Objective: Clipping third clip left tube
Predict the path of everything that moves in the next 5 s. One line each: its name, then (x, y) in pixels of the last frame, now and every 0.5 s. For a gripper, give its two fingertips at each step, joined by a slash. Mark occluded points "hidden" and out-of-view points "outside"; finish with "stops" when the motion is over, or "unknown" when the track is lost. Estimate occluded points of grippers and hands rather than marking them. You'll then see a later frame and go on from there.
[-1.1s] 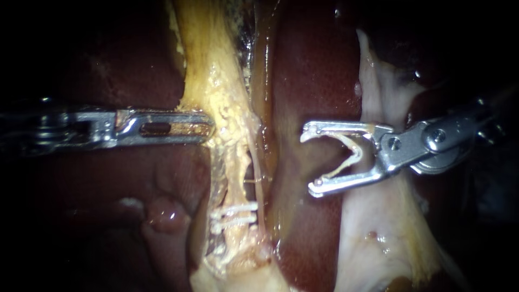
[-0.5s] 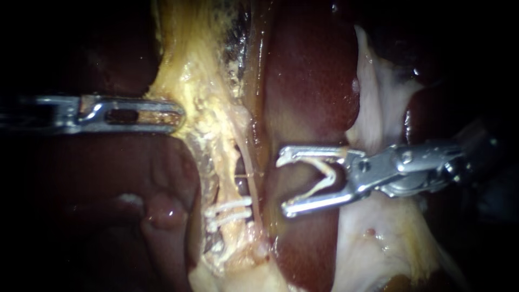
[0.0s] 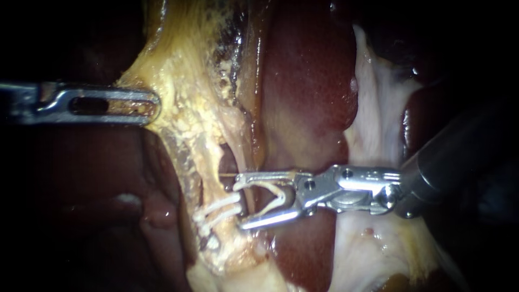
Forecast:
white surgical clip: (266, 196) (245, 190) (232, 193) (237, 201) (236, 194) (240, 189) (242, 191) (235, 202) (241, 212) (239, 195) (239, 171)
right gripper: (236, 181)/(240, 225) (220, 172)/(218, 219) (213, 174)/(205, 225) (213, 186)/(217, 234) (214, 179)/(215, 225) (218, 174)/(220, 219) (220, 175)/(221, 221) (214, 186)/(211, 232) (221, 199)/(220, 242) (221, 183)/(219, 221) (220, 157)/(219, 192)

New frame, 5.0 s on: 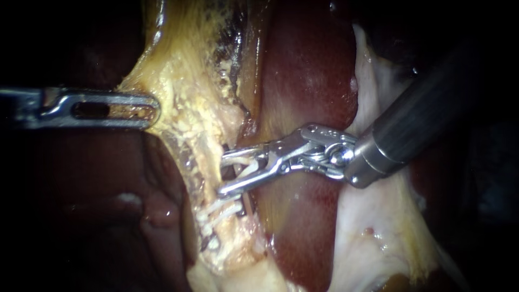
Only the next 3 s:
white surgical clip: (239, 171) (245, 183) (241, 192) (240, 204) (212, 230) (201, 199) (199, 171)
right gripper: (220, 157)/(219, 192) (221, 170)/(224, 209) (216, 179)/(219, 219) (212, 191)/(220, 233) (178, 223)/(198, 257) (167, 193)/(182, 220) (169, 171)/(178, 185)

